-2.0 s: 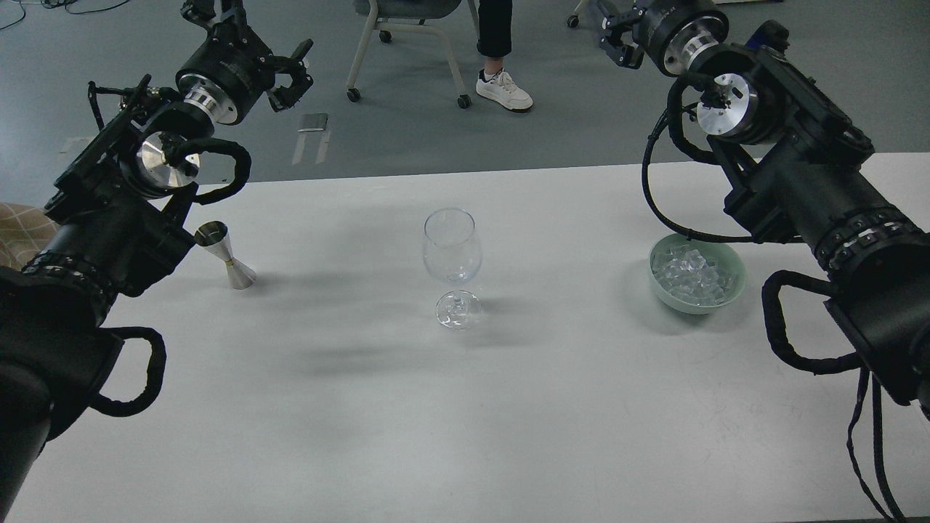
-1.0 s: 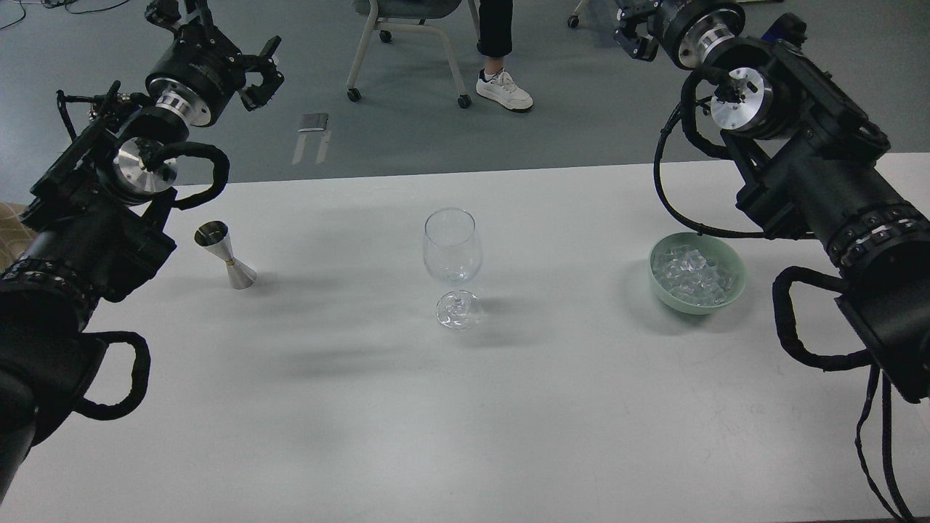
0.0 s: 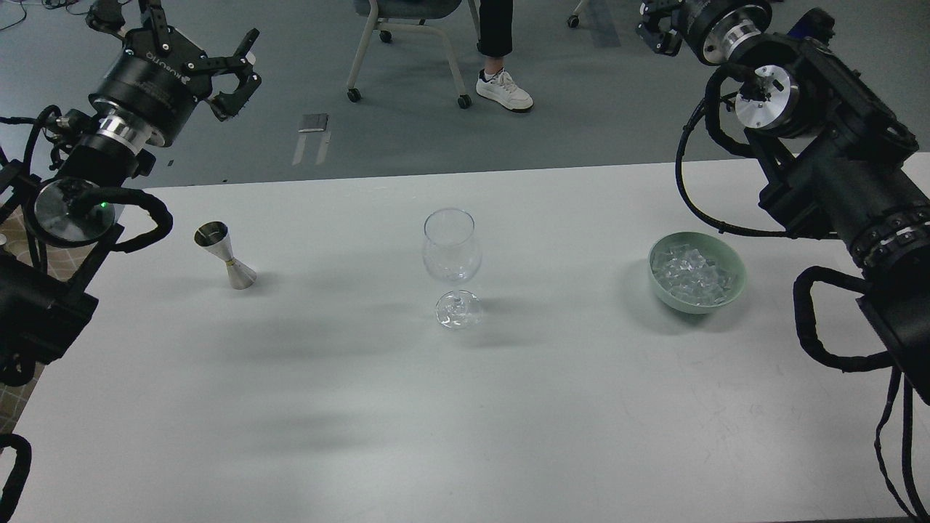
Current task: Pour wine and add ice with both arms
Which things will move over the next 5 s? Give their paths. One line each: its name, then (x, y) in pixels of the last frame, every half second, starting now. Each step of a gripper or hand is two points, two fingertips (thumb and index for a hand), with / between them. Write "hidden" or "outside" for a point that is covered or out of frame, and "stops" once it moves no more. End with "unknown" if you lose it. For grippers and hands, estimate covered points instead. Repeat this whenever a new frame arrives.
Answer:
left robot hand: (256, 30)/(153, 0) (200, 131)/(105, 87) (208, 247)/(129, 209) (245, 307)/(183, 285) (244, 295)/(197, 282) (244, 282)/(200, 272) (247, 270)/(203, 261) (247, 253)/(205, 251) (243, 244)/(206, 246) (241, 243)/(208, 246) (237, 233)/(206, 239)
right robot hand: (642, 4)/(695, 0) (646, 7)/(699, 0) (650, 18)/(704, 0) (664, 26)/(720, 0) (680, 35)/(734, 0) (679, 34)/(734, 0) (680, 36)/(734, 0) (678, 37)/(733, 0) (678, 41)/(735, 0) (680, 48)/(738, 0) (680, 49)/(738, 0)
robot's left gripper: outside/(248, 29) (89, 71)/(173, 121) (135, 234)/(205, 266) (194, 295)/(242, 310) (196, 285)/(239, 296) (198, 272)/(240, 281) (204, 258)/(244, 266) (206, 246)/(246, 252) (210, 241)/(239, 246) (211, 240)/(240, 244) (210, 232)/(236, 235)
robot's right gripper: outside outside/(651, 1) outside/(653, 14) outside/(671, 23) outside/(684, 35) outside/(683, 33) outside/(683, 36) outside/(681, 37) outside/(683, 40) outside/(684, 48) outside/(684, 49)

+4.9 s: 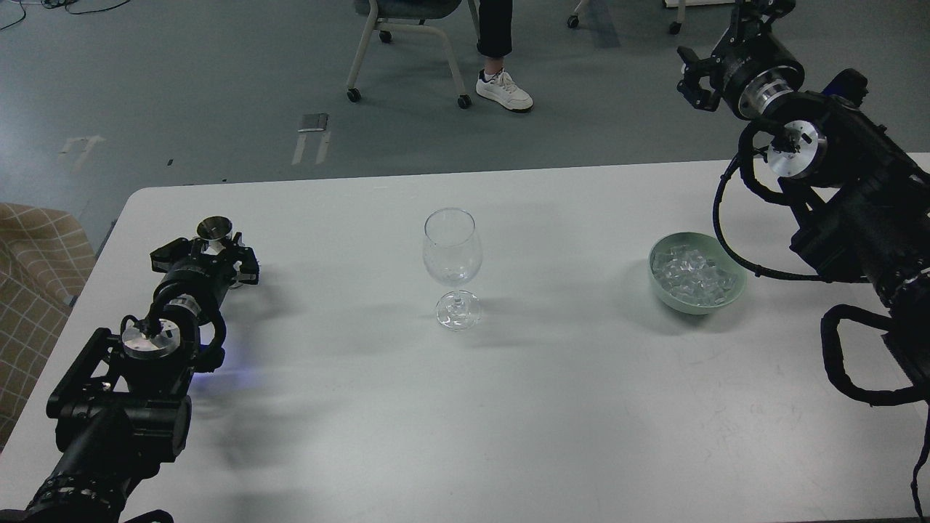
metal jigger: (227, 251) (217, 234) (195, 187) (177, 144) (189, 129) (235, 158) (290, 159) (326, 165) (360, 177) (373, 179) (379, 180)
left robot hand: (238, 235)/(206, 241) (228, 217)/(199, 224) (209, 176)/(180, 184) (194, 137)/(165, 147) (205, 126)/(178, 136) (255, 156)/(225, 165) (313, 159)/(280, 169) (349, 165)/(315, 173) (381, 179)/(349, 182) (391, 182)/(360, 182) (397, 184)/(365, 180)
right robot hand: (680, 48)/(738, 0) (680, 55)/(738, 0) (680, 55)/(738, 0) (680, 54)/(738, 0) (678, 56)/(736, 0) (691, 54)/(751, 0) (701, 62)/(757, 0) (707, 68)/(758, 1) (712, 69)/(760, 1) (714, 72)/(760, 4) (714, 78)/(759, 11)
robot's left gripper: (211, 232)/(236, 236) (203, 215)/(225, 218) (186, 175)/(206, 177) (175, 136)/(184, 137) (195, 124)/(195, 124) (239, 147)/(239, 147) (306, 156)/(306, 156) (343, 163)/(343, 163) (382, 183)/(382, 183) (384, 177)/(384, 177) (388, 177)/(388, 177)
robot's right gripper: outside/(684, 48) outside/(684, 55) outside/(684, 55) outside/(684, 53) outside/(682, 57) outside/(694, 53) outside/(705, 64) (755, 6)/(712, 69) (756, 5)/(712, 69) (763, 6)/(719, 70) (761, 14)/(718, 77)

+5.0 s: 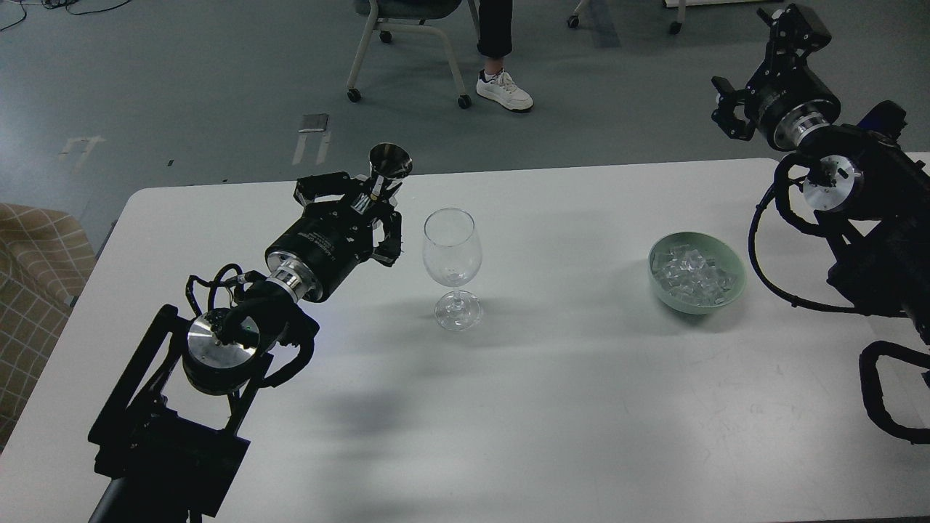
metal jigger: (379, 180) (390, 185) (402, 194) (401, 196) (402, 192) (400, 192) (398, 192) (398, 186) (397, 186) (402, 187) (407, 184)
left robot hand: (397, 185)/(365, 180) (402, 193)/(374, 181) (412, 205)/(386, 187) (411, 207)/(385, 188) (410, 201)/(386, 181) (407, 202)/(387, 181) (405, 202)/(387, 179) (403, 196)/(390, 172) (400, 197)/(396, 169) (401, 198)/(403, 169) (403, 194)/(408, 164)
robot's left gripper: (388, 177)/(388, 177) (403, 177)/(403, 177) (412, 185)/(412, 185) (409, 186)/(409, 186) (409, 176)/(409, 176) (407, 180)/(407, 180) (403, 180)/(403, 180) (404, 173)/(404, 173) (402, 172)/(402, 172) (400, 170)/(400, 170) (409, 170)/(409, 170)

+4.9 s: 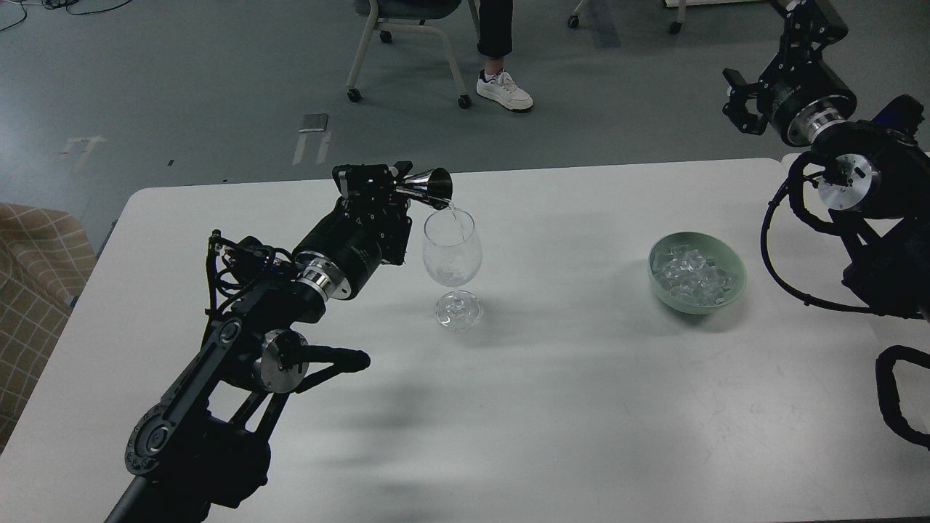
metal jigger: (407, 186) (406, 176) (403, 170) (407, 164) (412, 162) (413, 167) (389, 163) (290, 114) (233, 138) (222, 192) (224, 224)
left robot hand: (404, 196)/(408, 166) (401, 187)/(406, 154) (397, 182)/(404, 147) (398, 175)/(409, 138) (399, 171)/(414, 133) (400, 174)/(417, 136) (380, 171)/(391, 135) (300, 127)/(279, 104) (248, 141)/(219, 139) (236, 188)/(209, 197) (237, 218)/(210, 227)
right robot hand: (725, 70)/(770, 1) (725, 70)/(770, 1) (725, 70)/(770, 1) (724, 69)/(770, 1) (724, 68)/(770, 1) (724, 68)/(770, 1) (725, 68)/(770, 1) (724, 69)/(770, 1) (724, 75)/(770, 7) (723, 86)/(769, 18) (722, 95)/(767, 26)
robot's left gripper: (410, 170)/(410, 170) (404, 155)/(404, 155) (402, 151)/(402, 151) (406, 146)/(406, 146) (410, 145)/(410, 145) (416, 139)/(416, 139) (401, 139)/(401, 139) (298, 81)/(298, 81) (233, 124)/(233, 124) (230, 193)/(230, 193) (228, 219)/(228, 219)
robot's right gripper: (774, 6)/(729, 70) (775, 6)/(729, 70) (775, 5)/(730, 69) (775, 6)/(729, 70) (774, 3)/(728, 68) (774, 3)/(729, 68) (775, 5)/(729, 69) (774, 5)/(728, 69) (772, 12)/(727, 75) (770, 23)/(727, 85) (768, 32)/(726, 94)

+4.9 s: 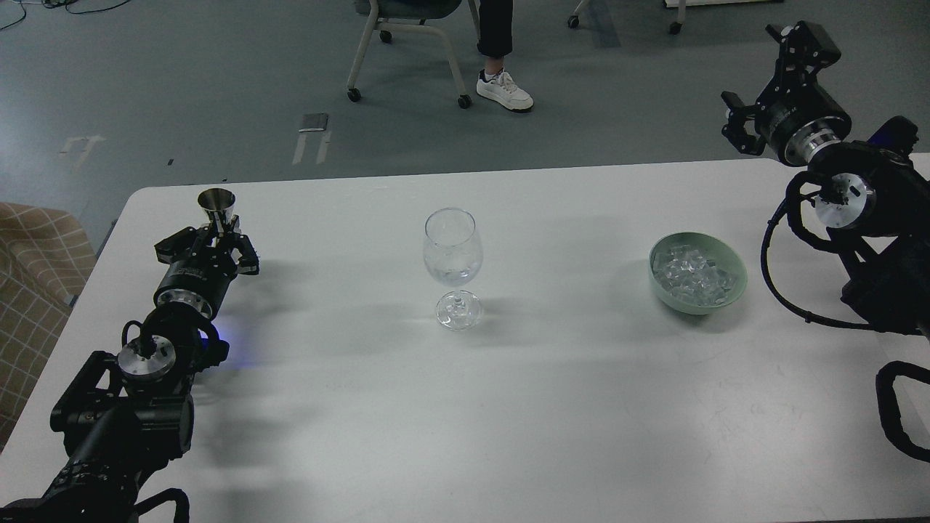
metal jigger: (224, 222) (226, 231) (228, 239) stops
left robot hand: (237, 218)/(211, 227) (239, 218)/(208, 226) (240, 219)/(205, 226) (244, 217)/(203, 215) (246, 184)/(189, 174) (224, 117)/(148, 91) (242, 86)/(172, 36) (260, 75)/(195, 18) (248, 54)/(175, 1) (248, 43)/(169, 0) (255, 30)/(167, 0)
right robot hand: (722, 94)/(767, 26) (722, 95)/(766, 27) (721, 96)/(765, 27) (721, 95)/(764, 27) (722, 93)/(766, 25) (723, 87)/(769, 19) (740, 69)/(784, 6) (757, 38)/(772, 2) (761, 90)/(747, 75) (745, 217)/(733, 199) (715, 258)/(704, 238)
robot's left gripper: (227, 217)/(227, 217) (220, 225)/(232, 226) (212, 217)/(239, 221) (204, 215)/(244, 221) (195, 194)/(250, 202) (135, 80)/(210, 102) (190, 23)/(252, 74) (197, 26)/(256, 77) (177, 7)/(244, 55) outside/(241, 42) outside/(253, 23)
robot's right gripper: (770, 32)/(727, 93) (764, 34)/(722, 95) (766, 33)/(724, 94) (766, 32)/(724, 93) (767, 31)/(724, 93) (773, 27)/(729, 89) outside/(728, 60) outside/(768, 40) (772, 67)/(825, 74) (741, 219)/(781, 208) (700, 244)/(732, 233)

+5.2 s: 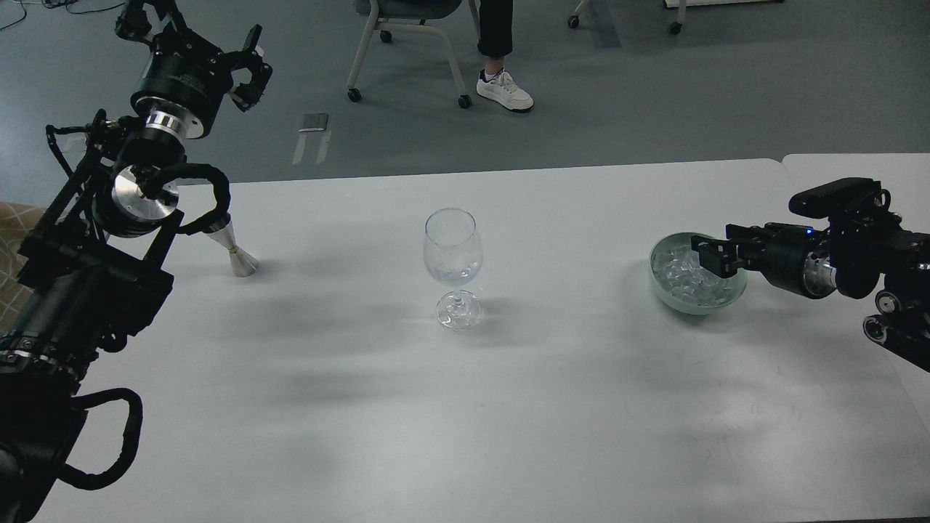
left robot hand: (259, 26)/(169, 0) (257, 28)/(168, 0) (255, 31)/(168, 0) (253, 33)/(167, 0) (249, 35)/(164, 0) (250, 38)/(166, 0) (246, 38)/(163, 0) (244, 38)/(161, 0) (241, 40)/(162, 0) (241, 45)/(164, 0) (241, 49)/(166, 0)
right robot hand: (703, 263)/(692, 241) (701, 270)/(690, 249) (699, 272)/(687, 252) (696, 273)/(684, 254) (687, 272)/(678, 256) (687, 273)/(677, 257) (686, 269)/(676, 253) (710, 268)/(699, 250) (684, 272)/(672, 253) (679, 273)/(669, 255) (676, 275)/(666, 257)
robot's left gripper: outside/(252, 25) outside/(252, 29) outside/(249, 30) outside/(247, 32) outside/(243, 34) outside/(244, 36) outside/(241, 36) outside/(240, 36) outside/(236, 38) outside/(236, 44) (166, 2)/(236, 49)
robot's right gripper: (694, 247)/(726, 237) (689, 261)/(721, 250) (684, 261)/(709, 253) (687, 260)/(708, 253) (679, 262)/(696, 256) (679, 264)/(693, 260) (677, 259)/(691, 254) (697, 254)/(717, 247) (674, 259)/(698, 251) (665, 261)/(689, 254) (667, 263)/(690, 256)

